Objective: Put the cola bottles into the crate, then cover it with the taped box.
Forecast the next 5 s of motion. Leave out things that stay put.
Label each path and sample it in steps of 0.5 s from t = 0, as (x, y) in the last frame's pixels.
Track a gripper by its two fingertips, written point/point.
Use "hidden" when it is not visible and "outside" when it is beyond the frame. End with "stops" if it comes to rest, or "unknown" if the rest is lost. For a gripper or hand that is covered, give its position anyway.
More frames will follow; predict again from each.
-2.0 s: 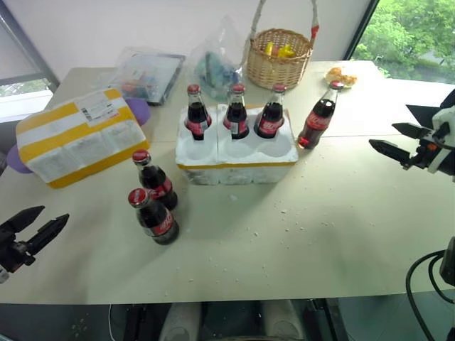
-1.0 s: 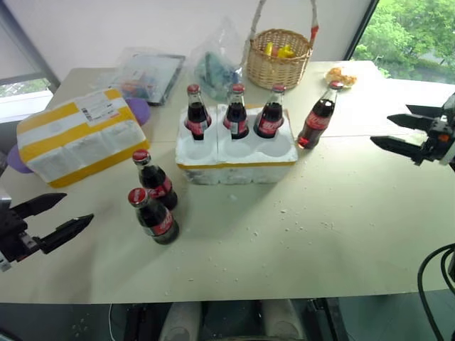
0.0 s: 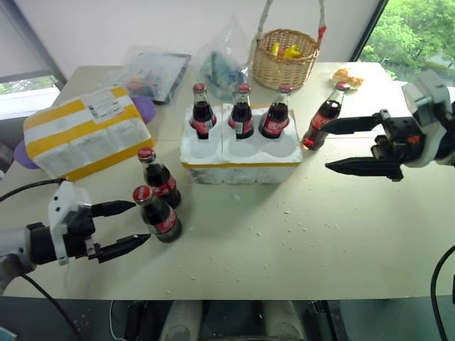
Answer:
glass cola bottle: (157, 219) (157, 219) (158, 219) (162, 217) (155, 212) (152, 171) (151, 103) (205, 78) (239, 85) (253, 103) (259, 97)
left gripper: (136, 204)/(151, 235) (146, 202)/(161, 233) (155, 206)/(167, 237) (159, 210)/(171, 234) (152, 205)/(166, 230) (149, 164)/(163, 200) (145, 97)/(161, 142) (200, 77)/(212, 104) (235, 83)/(245, 107) (250, 100)/(255, 122) (257, 95)/(262, 113)
right gripper: (320, 129)/(325, 165) (315, 132)/(319, 168) (315, 132)/(319, 167) (312, 131)/(316, 166) (309, 131)/(313, 166) (310, 134)/(313, 168) (311, 135)/(314, 169) (315, 132)/(314, 165) (322, 136)/(316, 168) (322, 131)/(314, 164) (322, 129)/(313, 162)

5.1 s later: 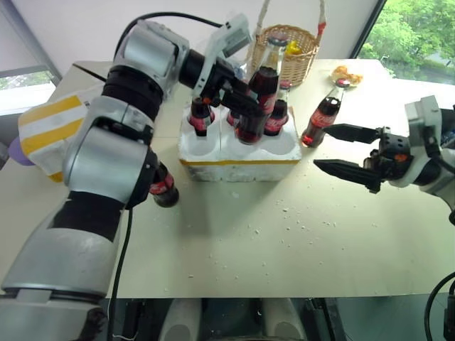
glass cola bottle: (260, 95) (253, 109) (245, 126) (242, 138) stops
glass cola bottle: (156, 181) (156, 181) (156, 181) (156, 181) (156, 181) (156, 181) (156, 181) (156, 181) (156, 181) (156, 181) (165, 156)
left gripper: (258, 94)/(264, 112) (255, 100)/(262, 118) (251, 108)/(260, 126) (246, 106)/(258, 126) (228, 71)/(238, 91) (144, 66)/(144, 92) (105, 163)/(109, 196) (132, 171)/(146, 201) (152, 172)/(164, 198) (158, 177)/(171, 193) (167, 155)/(179, 171)
right gripper: (322, 129)/(313, 161) (321, 128)/(312, 160) (321, 127)/(311, 158) (321, 126)/(310, 156) (319, 125)/(309, 154) (316, 124)/(310, 154) (313, 125)/(311, 158) (311, 126)/(309, 157) (311, 124)/(307, 156) (309, 128)/(304, 159) (307, 130)/(302, 161)

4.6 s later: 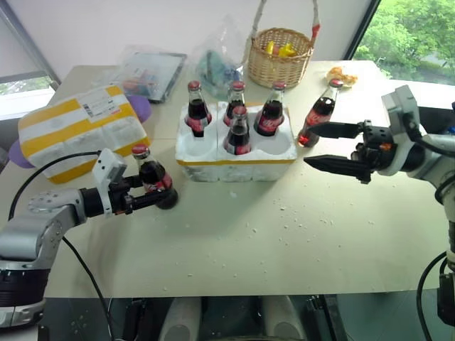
glass cola bottle: (156, 181) (167, 150) (178, 119) (194, 106) (199, 112) (196, 130) (196, 135) (196, 139) stops
left gripper: (158, 178)/(171, 193) (170, 149)/(181, 166) (182, 121)/(191, 139) (198, 110)/(205, 127) (202, 116)/(209, 133) (190, 125)/(201, 149) (177, 139)/(187, 168) (167, 152)/(178, 185) (168, 153)/(181, 186) (170, 155)/(185, 188) (172, 156)/(187, 189)
right gripper: (308, 128)/(303, 159) (307, 130)/(302, 161) (307, 132)/(302, 163) (308, 132)/(302, 162) (309, 131)/(303, 162) (310, 131)/(303, 161) (322, 128)/(309, 150) (336, 119)/(316, 133) (331, 117)/(311, 127) (326, 115)/(307, 121) (319, 113)/(303, 118)

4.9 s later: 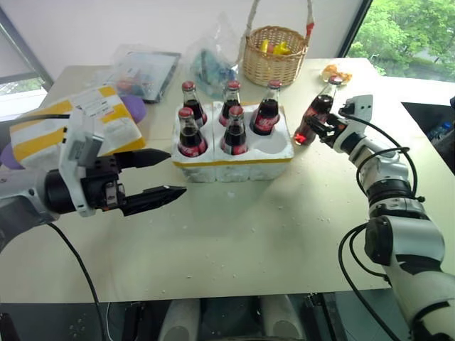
glass cola bottle: (316, 114) (302, 112) (288, 110) (276, 123) (272, 136) (271, 137) (277, 137) stops
white foam box with yellow tape and purple handles: (83, 134) (83, 134) (83, 134) (83, 134) (83, 134) (83, 134) (83, 134) (83, 134) (83, 133) (81, 130) (93, 139)
left gripper: (171, 156)/(187, 189) (174, 157)/(189, 189) (176, 158)/(191, 190) (173, 158)/(189, 189) (138, 165)/(159, 192) (38, 190)/(65, 208) (7, 171)/(16, 193) (22, 145)/(29, 167) (23, 144)/(29, 161) (21, 146)/(26, 158) (30, 151)/(35, 163)
right gripper: (323, 114)/(306, 117) (306, 112)/(291, 120) (289, 110)/(275, 124) (279, 120)/(266, 135) (294, 111)/(279, 137) (317, 102)/(311, 136) (313, 93)/(306, 128) (324, 85)/(316, 120) (329, 81)/(320, 116) (326, 82)/(317, 118) (321, 90)/(312, 124)

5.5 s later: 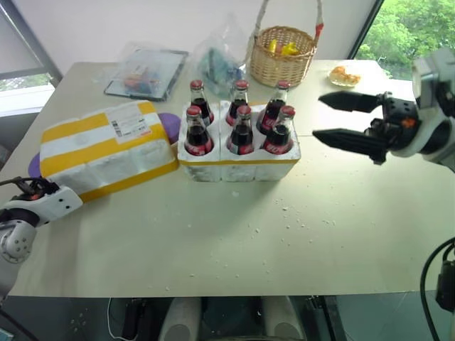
white foam box with yellow tape and purple handles: (107, 151) (106, 148) (108, 145) (109, 141) (107, 137) (80, 117) (115, 38) (227, 66) (235, 75) (240, 84) (240, 99)
left gripper: (41, 163)/(46, 175) (41, 158)/(46, 170) (44, 151)/(49, 163) (47, 145)/(51, 157) (45, 145)/(49, 157) (10, 131)/(16, 145) (35, 44)/(42, 61) (148, 53)/(152, 72) (158, 51)/(159, 73) (164, 50)/(164, 80) (130, 58)/(141, 104)
right gripper: (318, 98)/(311, 133) (315, 107)/(311, 144) (312, 110)/(310, 147) (309, 113)/(308, 151) (314, 114)/(311, 153) (316, 115)/(313, 152) (317, 120)/(313, 155) (322, 123)/(315, 156) (320, 121)/(311, 152) stops

